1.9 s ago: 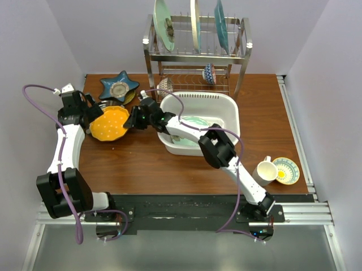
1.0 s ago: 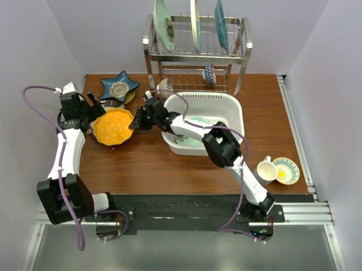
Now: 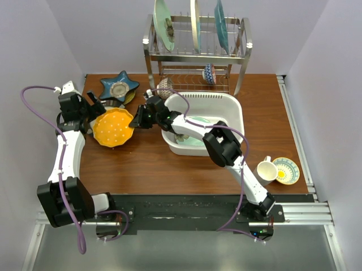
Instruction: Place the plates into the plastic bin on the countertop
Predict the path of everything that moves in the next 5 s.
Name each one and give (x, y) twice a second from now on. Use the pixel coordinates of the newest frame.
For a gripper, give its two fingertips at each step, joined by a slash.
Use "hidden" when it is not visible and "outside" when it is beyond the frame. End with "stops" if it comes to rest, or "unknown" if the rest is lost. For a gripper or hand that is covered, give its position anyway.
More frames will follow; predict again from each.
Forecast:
orange dotted plate: (113, 127) (114, 126) (113, 121) (117, 119) (129, 118) (145, 111) (162, 106) (180, 103) (188, 109) (190, 121) (191, 128)
robot's left gripper: (86, 115)/(102, 106) (86, 115)/(102, 106) (85, 115)/(102, 105) (82, 111)/(99, 102) (80, 109)/(98, 100) (81, 109)/(99, 100) (82, 109)/(100, 100) (84, 109)/(102, 101) stops
robot's right gripper: (130, 125)/(132, 125) (131, 122)/(133, 123) (130, 117)/(132, 117) (134, 113)/(137, 113) (147, 112)/(149, 112) (162, 106)/(164, 106) (179, 102)/(182, 102) (197, 101)/(200, 101) (204, 107)/(207, 108) (206, 119)/(209, 119) (206, 124)/(209, 125)

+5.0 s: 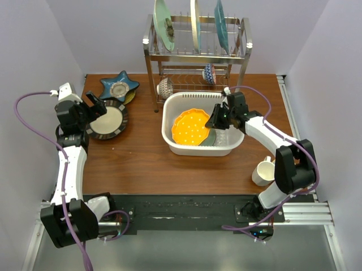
robot's left gripper: (85, 110)/(103, 102) (87, 111)/(104, 102) (99, 115)/(115, 106) (104, 122)/(119, 113) (99, 107)/(115, 99) (98, 113)/(115, 106) (95, 120)/(110, 111) (97, 119)/(112, 110) stops
robot's right gripper: (206, 125)/(209, 126) (205, 127)/(207, 128) (203, 133)/(209, 134) (201, 130)/(211, 132) (196, 116)/(209, 118) (164, 110)/(177, 109) (131, 120)/(143, 118) (124, 118)/(136, 118) (123, 128)/(134, 128) (121, 124)/(130, 125) (124, 123)/(129, 124)

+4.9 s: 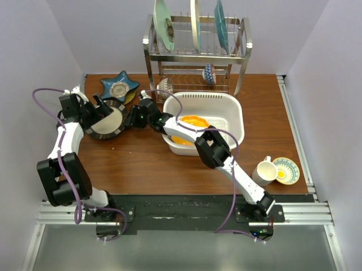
cream plate with dark striped rim: (106, 120) (106, 120) (107, 120) (107, 120) (105, 122) (108, 123) (113, 125) stops
robot's left gripper: (98, 119)/(112, 110) (97, 119)/(111, 110) (97, 119)/(111, 110) (95, 127)/(108, 117) (94, 128)/(107, 119) (92, 129)/(104, 121) (96, 131)/(104, 126) (98, 127)/(106, 122) (99, 127)/(107, 122) (100, 126)/(108, 121) (102, 124)/(112, 118)
robot's right gripper: (123, 124)/(129, 125) (125, 123)/(126, 123) (126, 121)/(127, 122) (126, 121)/(127, 121) (122, 113)/(123, 114) (127, 117)/(127, 117) (131, 115)/(132, 115) (128, 116)/(134, 117) (125, 118)/(133, 119) (129, 120)/(130, 120) (131, 123)/(131, 123)

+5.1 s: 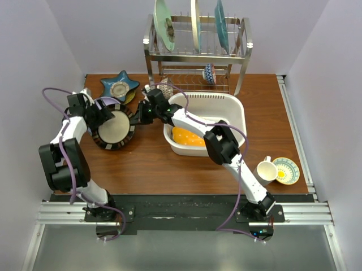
cream plate with dark striped rim: (113, 126) (116, 129) (119, 128) (122, 127) (121, 123) (121, 120) (127, 116) (137, 112) (147, 110) (160, 105) (173, 107)
robot's left gripper: (103, 122)/(114, 116) (99, 111)/(114, 105) (99, 110)/(114, 103) (97, 109)/(112, 103) (95, 110)/(110, 103) stops
robot's right gripper: (131, 123)/(131, 123) (133, 124)/(134, 124) (137, 123)/(137, 123) (139, 122)/(140, 123) (139, 120)/(139, 120) (139, 115)/(140, 115) (146, 113)/(146, 113) (157, 108)/(157, 108) (166, 108)/(166, 109) (180, 104)/(180, 104) (193, 106)/(194, 106)

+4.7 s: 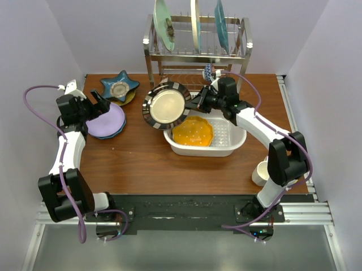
cream plate with dark striped rim: (167, 106) (177, 108) (188, 110) (193, 116) (195, 122) (197, 127) (198, 129) (195, 130) stops
robot's right gripper: (186, 105)/(186, 105) (197, 108)/(198, 108) (207, 112)/(207, 112) (211, 116)/(212, 116) (214, 124)/(214, 124) (214, 128)/(214, 128) (214, 131)/(215, 131) (213, 136)/(219, 138) (212, 129)/(223, 133) (215, 118)/(228, 121) (196, 114)/(210, 115)

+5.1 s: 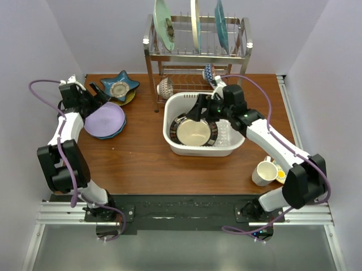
blue star-shaped dish: (119, 88) (119, 88) (119, 88) (120, 88) (122, 89) (126, 94) (124, 94) (120, 90) (123, 101) (126, 103) (129, 105)
purple plate: (105, 119) (104, 119) (104, 119) (104, 119) (104, 121) (101, 124) stops
robot's left gripper: (96, 107)/(109, 97) (96, 104)/(108, 93) (99, 102)/(109, 91) (102, 101)/(109, 93) (105, 95)/(106, 95) (107, 96)/(107, 96) (105, 98)/(105, 97) (100, 91)/(100, 91) (100, 102)/(100, 102) (102, 104)/(102, 104) (105, 106)/(105, 105)
robot's right gripper: (187, 116)/(200, 116) (156, 121)/(168, 120) (144, 128)/(156, 126) (143, 128)/(155, 126) (143, 131)/(154, 130) (143, 132)/(155, 131) (143, 132)/(155, 131) (141, 133)/(153, 131) (139, 131)/(151, 130) (147, 122)/(158, 123) (147, 120)/(158, 122)

